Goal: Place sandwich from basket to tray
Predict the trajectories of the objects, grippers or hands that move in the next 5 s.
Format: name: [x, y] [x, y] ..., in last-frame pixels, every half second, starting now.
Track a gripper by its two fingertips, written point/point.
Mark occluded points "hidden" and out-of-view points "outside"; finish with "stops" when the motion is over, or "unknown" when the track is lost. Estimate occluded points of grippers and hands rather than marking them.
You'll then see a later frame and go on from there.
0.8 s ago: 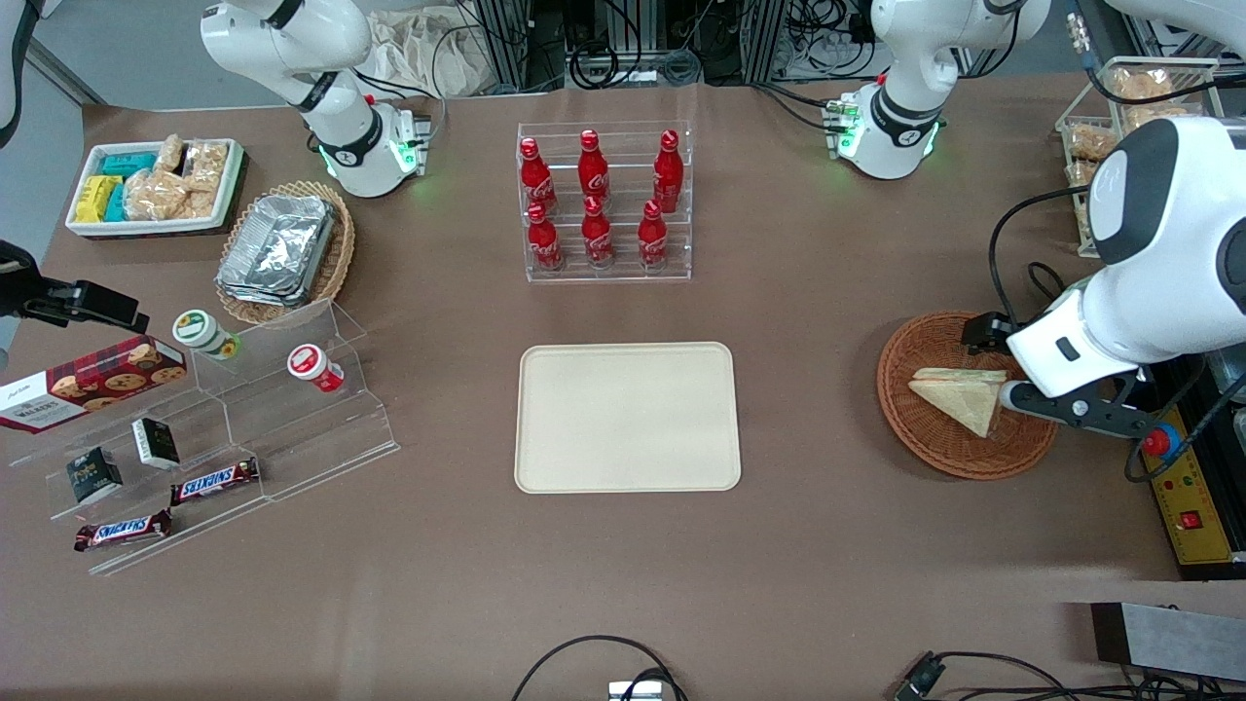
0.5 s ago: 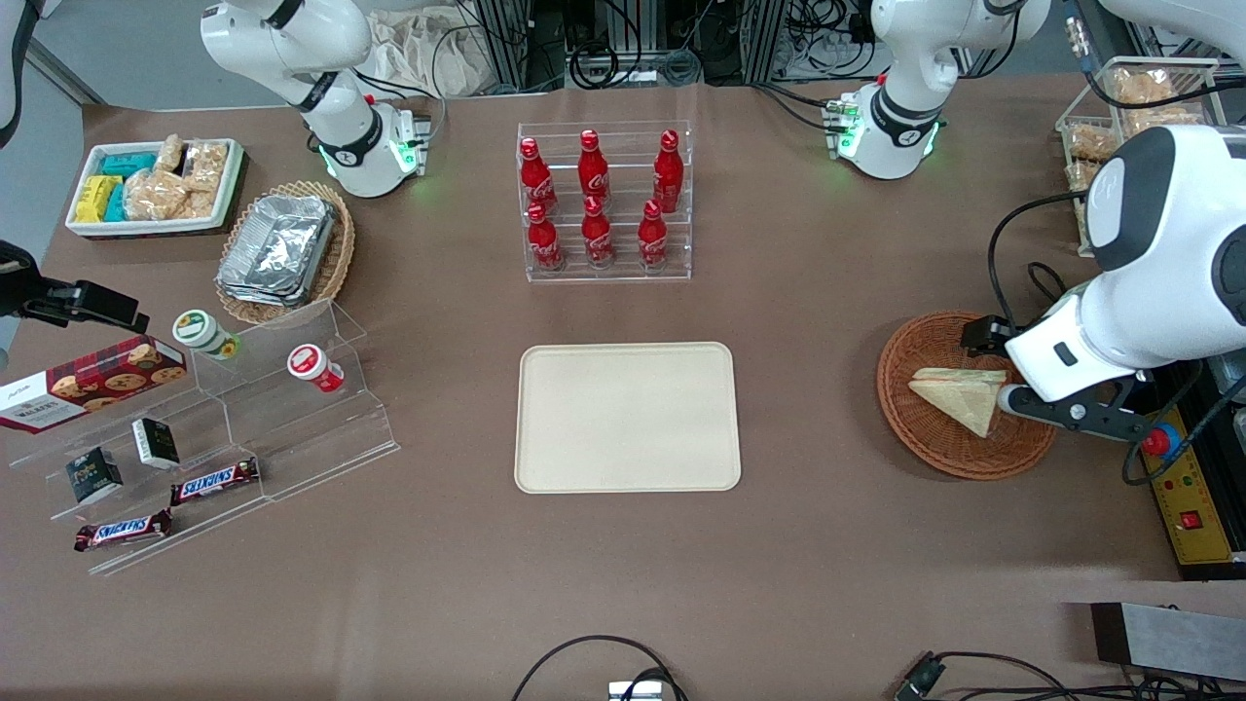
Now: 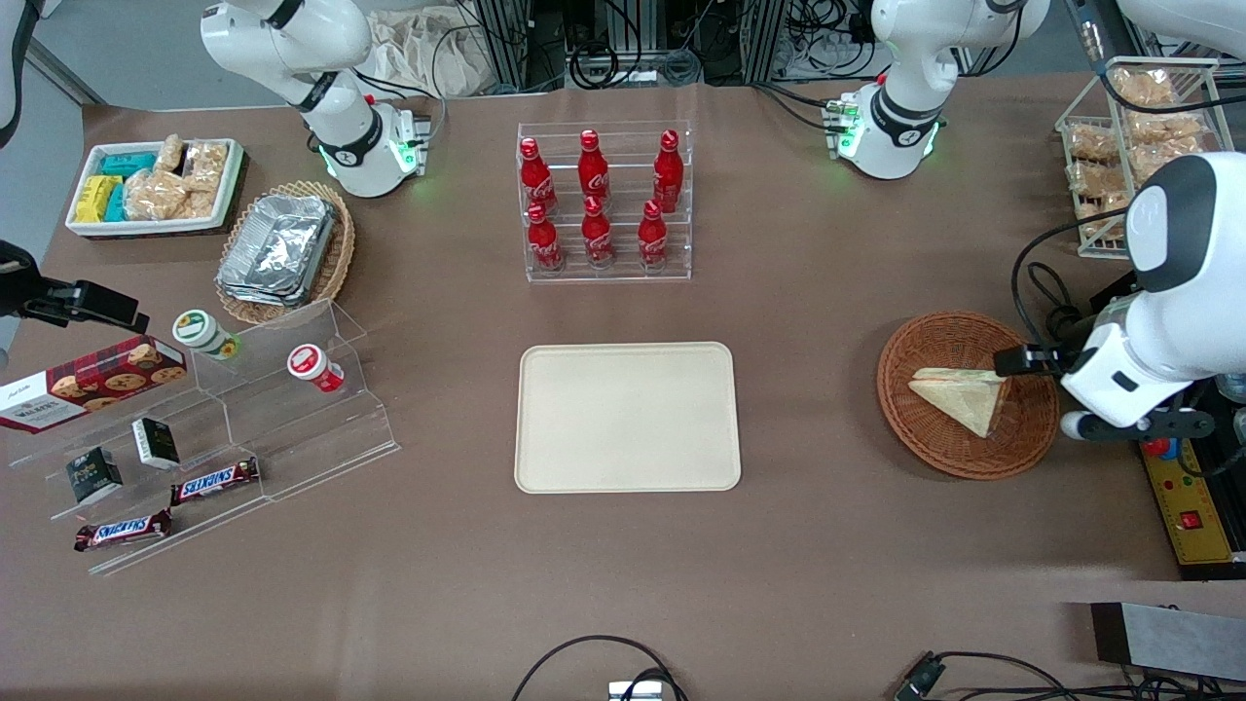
wrapped triangular sandwich: [962, 397] [962, 397] [962, 397] [962, 397] [962, 396] [973, 404] [967, 411] [855, 389] [765, 370] hidden [716, 405]
gripper: [1003, 371]/[1074, 366] [976, 397]/[1026, 369] [983, 393]/[1025, 362] [971, 402]/[1007, 368] [969, 405]/[995, 377] [987, 410]/[1000, 396] [991, 420]/[1002, 413] [847, 398]/[861, 397] [743, 400]/[755, 400] [711, 406]/[726, 407] [708, 430]/[764, 427]

